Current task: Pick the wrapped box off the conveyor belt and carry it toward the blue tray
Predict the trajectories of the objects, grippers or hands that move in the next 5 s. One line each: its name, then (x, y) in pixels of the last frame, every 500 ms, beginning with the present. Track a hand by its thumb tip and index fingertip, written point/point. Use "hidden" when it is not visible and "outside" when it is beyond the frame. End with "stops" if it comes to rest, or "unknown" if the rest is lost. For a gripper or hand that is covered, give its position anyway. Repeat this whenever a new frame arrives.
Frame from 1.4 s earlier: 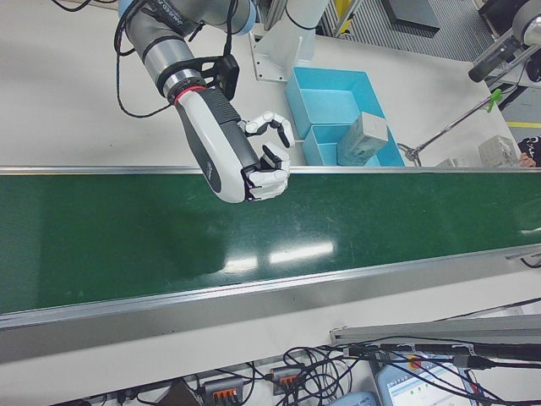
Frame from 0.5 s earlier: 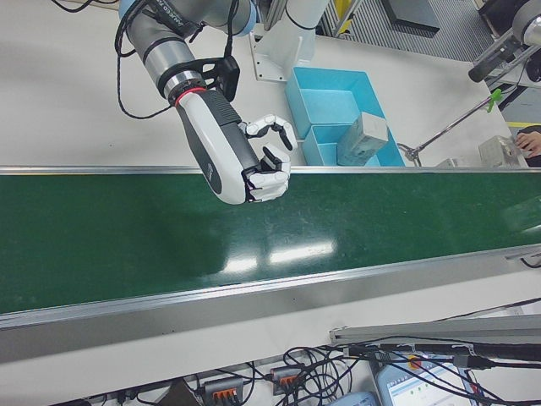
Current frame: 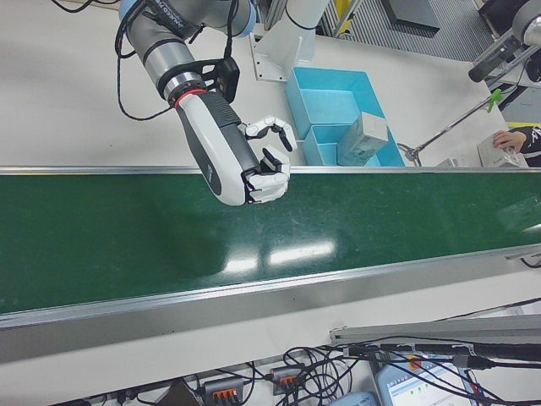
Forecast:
white wrapped box: hidden hidden hidden (538, 202) (535, 202) (533, 201) (529, 200) (526, 198) (521, 198) (517, 198) (512, 198)
white wrapped box: (499, 152) (505, 146) (511, 140) (517, 134) (518, 138) (518, 146) (514, 146) (508, 140) (502, 135) (495, 131) (489, 127)
white five-fingered robot hand: (292, 150)/(265, 149) (295, 148)/(267, 148) (298, 147)/(269, 147) (300, 145)/(271, 145) (302, 148)/(274, 149) (303, 150)/(276, 151) (307, 150)/(280, 152) (313, 150)/(286, 153) (311, 149)/(282, 152) (304, 147)/(273, 149) (297, 145)/(263, 147)

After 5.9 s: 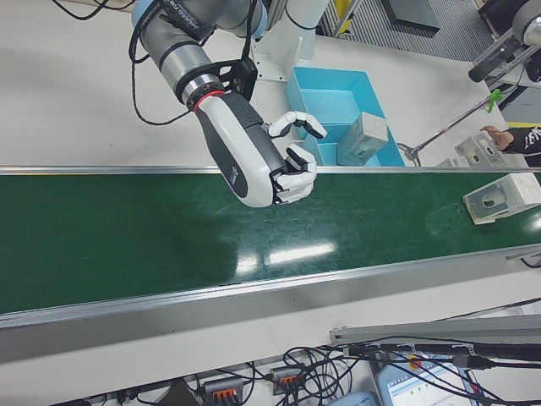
white wrapped box: (503, 198) (496, 198) (489, 198) (482, 199) (472, 199) (462, 199) (453, 200) (444, 200) (435, 200) (425, 201) (414, 201)
white wrapped box: (481, 153) (488, 155) (495, 156) (502, 158) (492, 155) (481, 153) (477, 151) stops
white five-fingered robot hand: (324, 136)/(289, 148) (334, 141)/(317, 169) (344, 146)/(345, 189) (354, 151)/(374, 210) (355, 156)/(372, 217) (355, 160)/(370, 225) (352, 163)/(366, 228) (351, 165)/(364, 228) (352, 165)/(365, 226) (356, 166)/(370, 226) (363, 169)/(377, 225)
human hand: (495, 147)/(480, 129) (495, 146)/(484, 132) (495, 145)/(487, 135) (495, 145)/(490, 138) (497, 149)/(490, 140) stops

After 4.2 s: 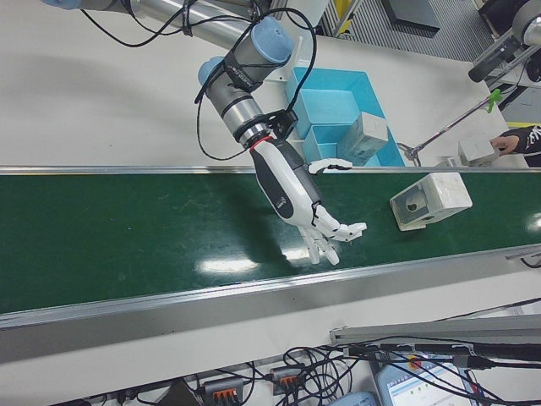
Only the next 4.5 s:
white wrapped box: (431, 200) (421, 201) (410, 201) (399, 201) (389, 201) (386, 194) (383, 187) (382, 170) (393, 113) (385, 107)
white wrapped box: (477, 151) (477, 151) (477, 151) (477, 151) (477, 151) (477, 151) (477, 151) (476, 152) (475, 152) (523, 129)
white five-fingered robot hand: (353, 165)/(366, 226) (359, 167)/(373, 226) (365, 170)/(379, 225) (372, 171)/(387, 226) (379, 172)/(395, 228) (373, 168)/(393, 215) (368, 164)/(392, 203) (367, 148)/(393, 184) (385, 85)/(405, 134) (378, 82)/(396, 124)
human hand: (499, 155)/(489, 142) (499, 155)/(489, 142) (499, 155)/(489, 142) (499, 155)/(489, 142) (499, 155)/(489, 142) (498, 158)/(490, 146) (496, 161)/(492, 151) (495, 163)/(493, 153) (495, 164)/(492, 149) (519, 151)/(510, 139)

